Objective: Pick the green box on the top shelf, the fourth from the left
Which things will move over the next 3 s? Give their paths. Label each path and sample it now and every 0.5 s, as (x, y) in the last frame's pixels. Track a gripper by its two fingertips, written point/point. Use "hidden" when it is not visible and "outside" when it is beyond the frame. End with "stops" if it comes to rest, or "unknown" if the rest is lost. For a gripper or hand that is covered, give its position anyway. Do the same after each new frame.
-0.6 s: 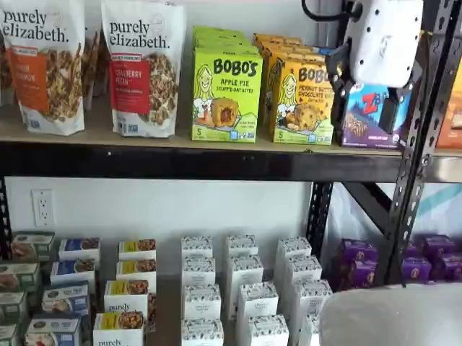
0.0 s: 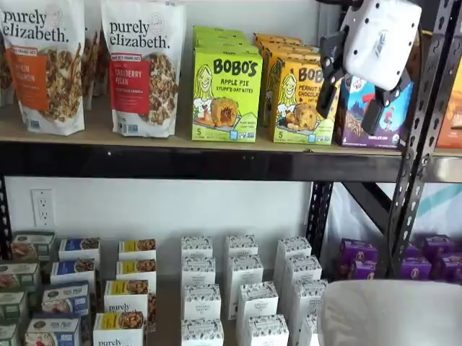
white gripper with black fingers: (322, 116)/(368, 133) (315, 112)/(361, 125) (305, 105)/(352, 117) (288, 95)/(335, 106) (270, 85)/(317, 94) (259, 75)/(305, 84) (253, 68)/(295, 77)

